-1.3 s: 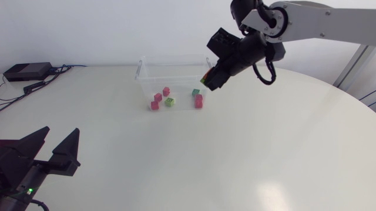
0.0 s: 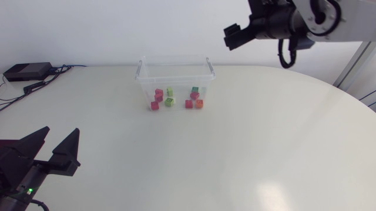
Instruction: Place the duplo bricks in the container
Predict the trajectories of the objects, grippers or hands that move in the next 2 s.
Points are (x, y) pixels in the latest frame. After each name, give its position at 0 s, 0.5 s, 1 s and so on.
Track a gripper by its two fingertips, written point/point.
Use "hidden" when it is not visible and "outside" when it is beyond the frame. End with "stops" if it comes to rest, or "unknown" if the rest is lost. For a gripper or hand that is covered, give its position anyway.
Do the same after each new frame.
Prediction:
right gripper: (224, 30)/(251, 16) (276, 74)/(308, 63) (297, 101)/(331, 93) (306, 120)/(340, 117) (298, 129)/(329, 129)

